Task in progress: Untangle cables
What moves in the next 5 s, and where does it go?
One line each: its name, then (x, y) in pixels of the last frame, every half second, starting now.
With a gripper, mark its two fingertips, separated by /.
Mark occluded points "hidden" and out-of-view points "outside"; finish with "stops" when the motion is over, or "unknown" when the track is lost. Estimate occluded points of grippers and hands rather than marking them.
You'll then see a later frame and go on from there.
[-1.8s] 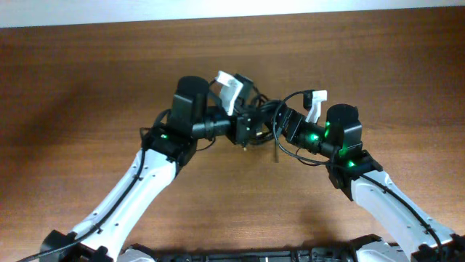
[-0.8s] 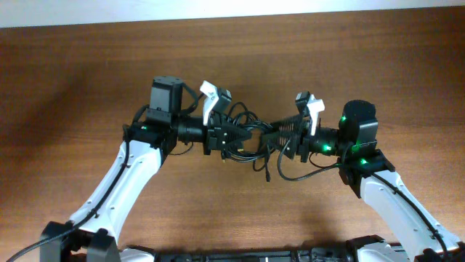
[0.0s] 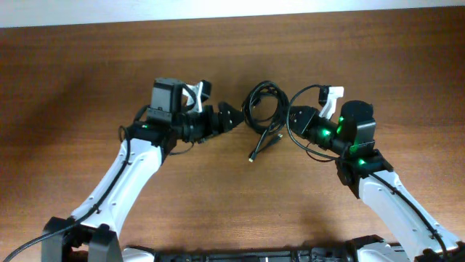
black cable 1: (264, 111) (260, 114) (256, 116) (246, 117) (217, 111) (227, 112) (231, 112) (231, 111) (239, 115) (246, 123) (250, 124)
black cable 2: (266, 112) (262, 115) (258, 117) (249, 119) (220, 116) (229, 116) (233, 114) (232, 113) (241, 116) (247, 122) (252, 122)
black cable 3: (265, 115) (261, 117) (256, 120) (246, 120) (216, 114) (227, 115) (231, 114) (231, 113) (240, 119) (247, 126) (251, 127)
robot's left gripper: (224, 128)/(245, 118) (238, 133)/(247, 128) (238, 133)/(256, 122) (243, 125)/(244, 125) (211, 119)/(212, 119) (218, 121)/(219, 120) (229, 124)/(230, 123) (221, 118)/(222, 117) (229, 119)/(231, 119) (231, 126)/(232, 126) (235, 134)/(236, 134)
robot's right gripper: (280, 110)/(280, 110) (264, 116)/(265, 116) (262, 117)/(263, 117) (261, 127)/(264, 130) (256, 141)/(269, 141) (231, 149)/(251, 139) (227, 146)/(229, 145) (233, 141)/(233, 141) (253, 110)/(253, 110) (262, 94)/(262, 94) (267, 97)/(267, 97)

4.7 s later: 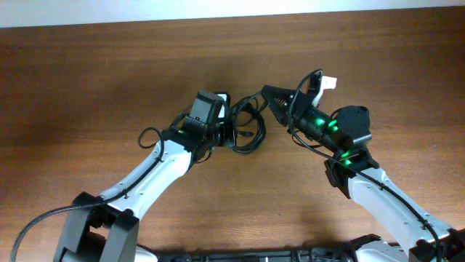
black cable 1: (247, 127) (252, 123) (256, 119) (254, 122) (262, 117) (246, 114) (245, 104) (265, 111) (275, 116) (276, 116) (279, 113)
black cable 2: (248, 124) (255, 120) (261, 115) (259, 118) (265, 114) (250, 113) (248, 101) (268, 108) (278, 113) (279, 113) (282, 110)
black cable 3: (248, 130) (253, 126) (258, 122) (256, 125) (262, 121) (248, 118) (246, 107) (265, 115) (275, 120) (276, 121) (279, 118)
robot's left gripper: (232, 130)/(233, 130) (229, 131)/(230, 131) (257, 124)/(258, 124) (251, 127)/(252, 127) (262, 126)/(262, 126) (248, 119)/(248, 119) (237, 98)/(238, 98) (266, 115)/(266, 115) (273, 117)/(274, 117) (275, 120)/(276, 120) (288, 117)/(288, 117)
robot's right gripper: (265, 89)/(265, 89) (268, 106)/(268, 106) (254, 124)/(255, 124) (259, 124)/(259, 124) (261, 123)/(261, 123) (272, 111)/(289, 113) (293, 124)/(298, 128) (283, 132)/(286, 135) (285, 134)/(288, 138) (296, 130)/(296, 131) (289, 111)/(289, 111)

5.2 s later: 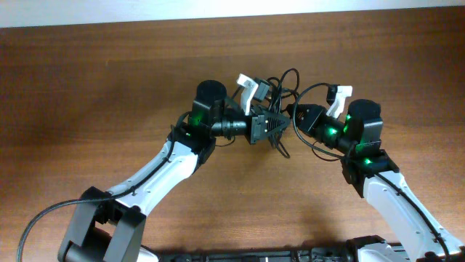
black cable 1: (280, 111) (275, 108) (269, 106) (264, 104) (252, 95) (244, 93) (253, 116) (263, 124) (261, 132) (249, 137) (246, 137)
black cable 2: (283, 108) (278, 106) (272, 105) (266, 103) (254, 96) (246, 94) (258, 114) (269, 120) (272, 128) (265, 134) (264, 132)
black cable 3: (281, 116) (276, 114) (271, 112) (267, 110) (255, 101) (246, 99) (253, 123) (264, 129) (265, 138) (259, 148) (259, 148)
robot's left gripper: (289, 122)/(290, 123) (289, 126)/(289, 127) (297, 117)/(298, 117) (275, 95)/(275, 95) (254, 85)/(255, 84) (247, 96)/(248, 96) (251, 123)/(251, 123) (273, 141)/(273, 142) (249, 112)/(249, 112) (225, 113)/(232, 111) (214, 114)/(223, 114)
robot's right gripper: (288, 107)/(288, 107) (295, 106)/(295, 106) (287, 108)/(287, 108) (275, 107)/(281, 116) (277, 116)/(287, 130) (272, 138)/(284, 146) (271, 141)/(284, 121) (276, 120)/(281, 113) (300, 119)/(302, 118) (294, 129)/(311, 130) (294, 135)/(311, 138)

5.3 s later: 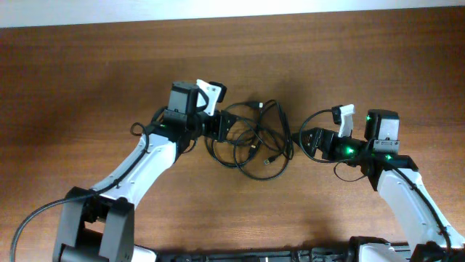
black cable 1: (244, 137) (244, 137) (244, 135) (244, 134) (243, 132) (239, 130) (237, 130) (237, 130) (237, 130) (234, 132) (228, 134)
black cable 2: (264, 132) (264, 132) (264, 132) (265, 131) (263, 130) (260, 130) (259, 130) (259, 130) (259, 130) (259, 132) (255, 135)
black cable 3: (259, 148) (259, 148) (259, 148) (260, 148) (259, 147) (256, 146) (254, 146) (254, 146) (254, 146) (253, 146) (249, 149)
robot's left gripper: (221, 115)/(235, 120) (256, 135)/(271, 146) (276, 142)/(290, 154) (284, 147)/(284, 147) (270, 127)/(270, 127) (262, 120)/(262, 120) (256, 112)/(256, 112) (254, 116)/(254, 116) (255, 117)/(255, 117) (252, 114)/(252, 114) (242, 109)/(242, 109)
robot's right gripper: (293, 136)/(311, 140) (296, 135)/(315, 140) (317, 127)/(335, 137) (317, 127)/(335, 138) (317, 127)/(335, 138) (317, 127)/(335, 137) (317, 127)/(335, 137) (317, 126)/(336, 136) (314, 114)/(324, 127) (283, 127)/(293, 136) (271, 132)/(285, 140)

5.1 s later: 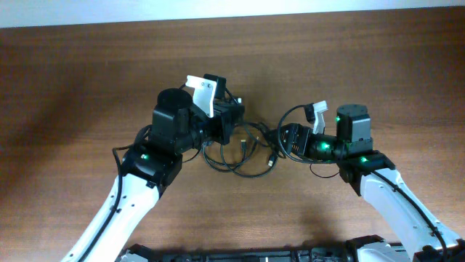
black cable 1: (227, 134) (225, 133) (229, 134) (226, 130) (220, 119) (220, 108) (221, 102) (222, 102) (227, 108) stops
black cable 2: (254, 136) (253, 135) (255, 135) (255, 130) (263, 116) (277, 108) (286, 108) (285, 112) stops
black cable 3: (248, 150) (248, 150) (248, 150) (247, 149) (248, 143) (255, 136) (267, 135) (273, 135) stops
robot's left gripper: (241, 108)/(241, 108) (242, 104)/(242, 104) (255, 111)/(255, 111) (253, 101)/(253, 101) (228, 92)/(228, 92) (221, 74)/(221, 74) (214, 73)/(214, 73) (218, 94)/(218, 94) (219, 106)/(219, 106) stops
robot's right gripper: (266, 135)/(281, 142) (267, 128)/(284, 135) (268, 132)/(285, 140) (250, 140)/(274, 132) (274, 121)/(274, 121) (314, 108)/(314, 108) (327, 111)/(327, 111) (322, 116)/(324, 117) (314, 108)/(333, 116) (310, 98)/(327, 101) (271, 149)/(296, 154)

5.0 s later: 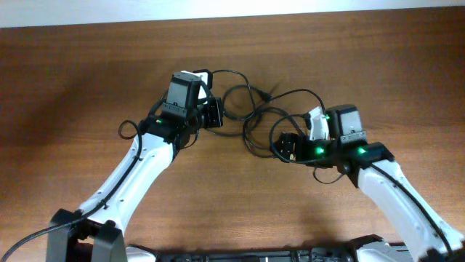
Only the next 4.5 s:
black cable 1: (227, 108) (191, 97) (180, 90) (206, 89) (219, 83) (214, 73) (144, 55) (143, 62) (145, 66) (151, 67)
black cable 2: (282, 112) (266, 102) (261, 98) (274, 101) (275, 100) (272, 98) (259, 95) (263, 96) stops
black cable 3: (272, 135) (263, 135) (260, 135) (265, 135) (267, 137) (269, 138) (269, 135) (262, 135) (258, 135) (258, 135)
robot's left gripper: (219, 107)/(219, 107) (151, 82)/(151, 82) (194, 76)/(194, 76) (214, 84)/(214, 84) (248, 95)/(248, 95) (213, 53)/(213, 53) (108, 18)/(108, 18) (93, 13)/(93, 13) (118, 21)/(118, 21) (143, 27)/(143, 27)
robot's right gripper: (271, 149)/(296, 154) (271, 151)/(298, 157) (252, 131)/(269, 131) (290, 98)/(314, 110) (289, 104)/(313, 115) (261, 124)/(279, 126) (262, 133)/(287, 135) (242, 133)/(266, 127) (224, 150)/(250, 137) (246, 135)/(274, 131)

